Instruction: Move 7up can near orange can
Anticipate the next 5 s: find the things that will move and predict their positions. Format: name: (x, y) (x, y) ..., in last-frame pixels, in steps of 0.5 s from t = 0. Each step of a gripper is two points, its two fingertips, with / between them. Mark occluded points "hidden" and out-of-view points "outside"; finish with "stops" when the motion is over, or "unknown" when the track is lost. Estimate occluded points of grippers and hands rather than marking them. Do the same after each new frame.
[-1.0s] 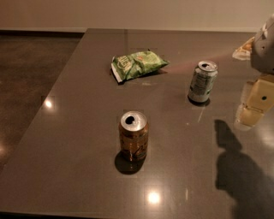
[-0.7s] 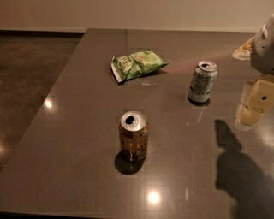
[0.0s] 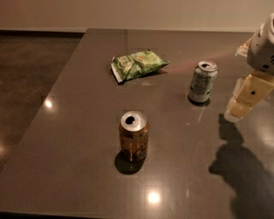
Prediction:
silver and green 7up can: (203, 82) (203, 82) (203, 82) (203, 82) (203, 82) (203, 81) (200, 82) (194, 85) (182, 90) (173, 97) (170, 102)
robot gripper: (229, 118)/(237, 53) (222, 109)/(235, 52) (215, 100)/(234, 52) (208, 93)/(230, 52) (200, 91)/(220, 55) (194, 86)/(209, 60) (192, 83)/(202, 64) (187, 86)/(194, 66) (176, 93)/(182, 70) (168, 101)/(170, 76) (166, 107)/(165, 82)

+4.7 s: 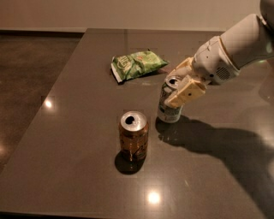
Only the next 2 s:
silver and green 7up can: (171, 99) (169, 104) (167, 110) (164, 113) (162, 113)
robot gripper: (167, 104)/(168, 78) (165, 109)/(163, 84) (164, 115)/(159, 90) (166, 123)/(158, 89) (176, 136)/(159, 75)

